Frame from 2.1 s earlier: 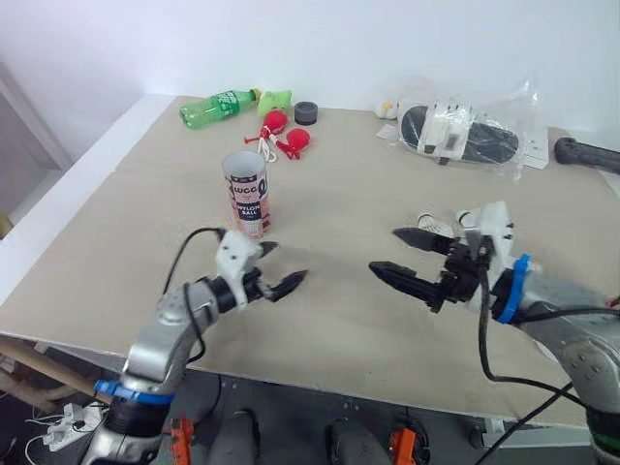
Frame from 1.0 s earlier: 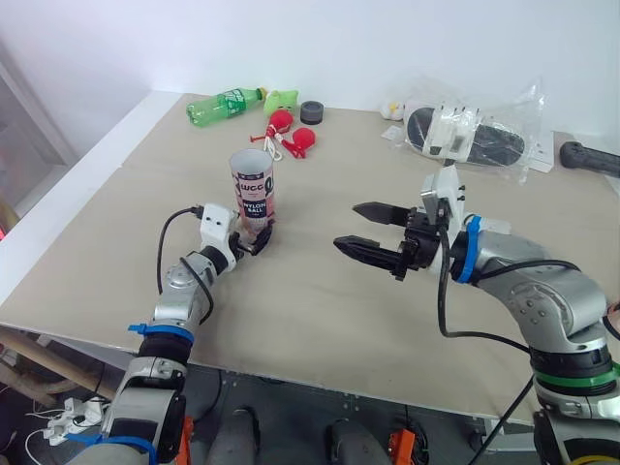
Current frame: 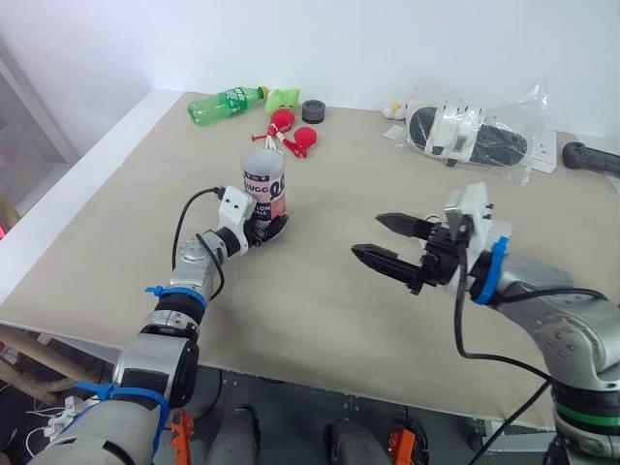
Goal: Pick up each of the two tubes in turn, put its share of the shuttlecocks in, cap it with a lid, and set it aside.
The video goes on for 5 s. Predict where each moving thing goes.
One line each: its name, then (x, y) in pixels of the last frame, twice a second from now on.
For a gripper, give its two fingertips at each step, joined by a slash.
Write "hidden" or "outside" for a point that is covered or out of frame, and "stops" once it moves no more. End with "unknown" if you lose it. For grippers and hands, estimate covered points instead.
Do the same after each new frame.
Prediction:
pink shuttlecock tube: (264, 190) (279, 216) (293, 242) (304, 263) (304, 263) (305, 262) (306, 262) (305, 261) (307, 261) stops
white shuttlecock: (433, 232) (433, 232) (433, 232) (433, 232) hidden (420, 223) (390, 197) (356, 234) hidden hidden hidden
left gripper: (255, 207)/(288, 216) (267, 231)/(288, 246) (280, 254)/(288, 277) (290, 273)/(288, 301) (290, 273)/(288, 301) (290, 273)/(289, 301) (291, 271)/(290, 300) (292, 271)/(291, 299) (294, 271)/(293, 299) stops
right gripper: (375, 217)/(351, 249) (403, 229)/(372, 254) (432, 242)/(394, 259) (445, 251)/(402, 262) (436, 232)/(393, 239) (424, 226)/(402, 230) (387, 209)/(379, 214) (357, 247)/(351, 254) (381, 211)/(367, 252) (471, 249)/(438, 273) (527, 284)/(488, 288)

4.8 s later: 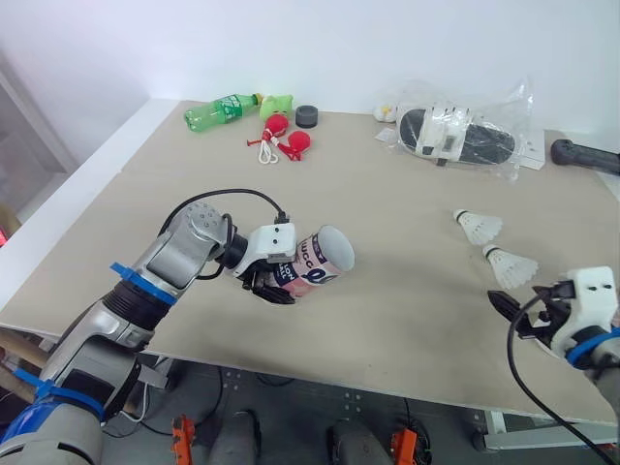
white shuttlecock: (511, 268) (510, 271) (508, 274) (441, 264) (359, 252) hidden hidden hidden hidden hidden hidden
white shuttlecock: (480, 227) (480, 227) (480, 227) (480, 227) (480, 227) (480, 227) (480, 227) hidden hidden hidden (362, 240)
right gripper: (533, 287)/(487, 292) (517, 280)/(488, 284) (502, 274)/(489, 276) (440, 256)/(432, 271) (366, 235)/(359, 268) (483, 214)/(444, 236) (495, 222)/(452, 235) (477, 217)/(435, 223) (462, 215)/(446, 218) (414, 232)/(407, 236) (357, 253)/(354, 259)

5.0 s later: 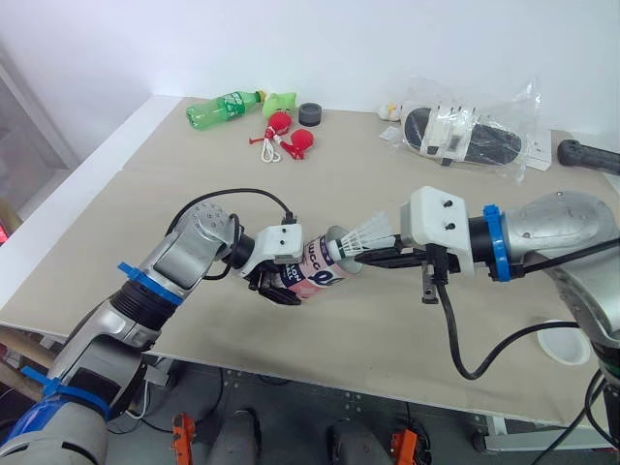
pink shuttlecock tube: (319, 264) (320, 263) (319, 264) (319, 264) (319, 264) (335, 256) (356, 251) (377, 248) (374, 255) (373, 255) (381, 261)
white shuttlecock: (362, 240) (338, 251) hidden hidden (336, 252) (352, 242) (368, 234) (382, 228) (378, 234) (377, 234) (386, 241)
round white plastic lid: (561, 341) (561, 341) hidden hidden (561, 341) (561, 341) (559, 337) (556, 332) (554, 330) (542, 322) (431, 241)
left gripper: (302, 275)/(301, 303) (303, 275)/(302, 303) (304, 276)/(304, 304) (303, 276)/(303, 304) (304, 275)/(304, 303) (321, 270)/(324, 299) (350, 268)/(358, 294) (380, 266)/(394, 291) (376, 270)/(391, 294) (375, 270)/(389, 294) (378, 275)/(392, 299)
right gripper: (357, 253)/(354, 259) (352, 233)/(355, 276) (333, 242)/(334, 248) (321, 256)/(323, 262) (335, 253)/(337, 259) (413, 230)/(418, 253) (488, 253)/(491, 287) (558, 289)/(558, 331) (542, 303)/(541, 324) (535, 295)/(533, 303) (423, 210)/(420, 219)

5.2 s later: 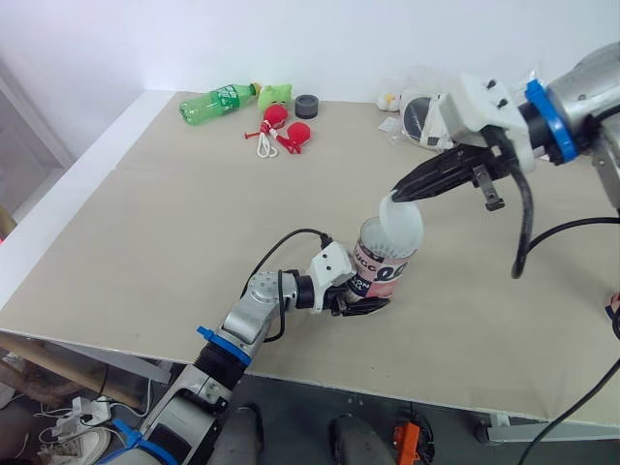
round white plastic lid: (401, 222) (398, 230) (394, 235) (395, 236) (396, 240) (397, 242) (396, 242) (395, 243) (393, 243) (391, 242) (385, 237)
right gripper: (392, 191)/(391, 200) (386, 203)/(386, 213) (380, 207)/(381, 216) (381, 207)/(385, 220) (380, 205)/(393, 233) (374, 198)/(390, 232) (372, 217)/(381, 235) (376, 244)/(380, 249) (383, 239)/(386, 245) (397, 218)/(398, 224) (443, 201)/(429, 224)

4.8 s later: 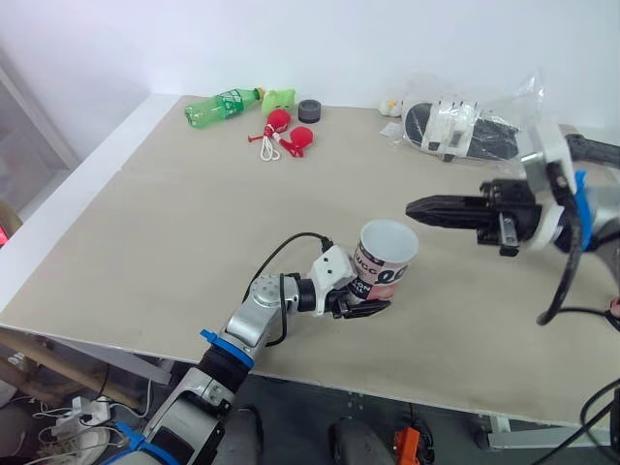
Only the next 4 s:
pink shuttlecock tube: (382, 264) (365, 263) (348, 263) (341, 257) (375, 247) (470, 230) (549, 220) (565, 236) (581, 253)
round white plastic lid: (389, 241) (373, 237) (354, 236) (346, 231) (383, 221) (486, 203) (572, 192) (594, 207) (616, 222)
left gripper: (377, 278)/(391, 302) (355, 273)/(368, 303) (325, 269)/(336, 308) (292, 254)/(305, 291) (281, 236)/(295, 273) (302, 216)/(319, 253) (320, 202)/(340, 237) (328, 207)/(347, 243) (336, 213)/(355, 249)
right gripper: (406, 205)/(406, 212) (421, 231)/(401, 256) (385, 282)/(355, 310) (359, 271)/(327, 295) (378, 259)/(343, 277) (463, 244)/(426, 254) (535, 236)/(496, 239) (554, 252)/(517, 256) (574, 268)/(538, 273)

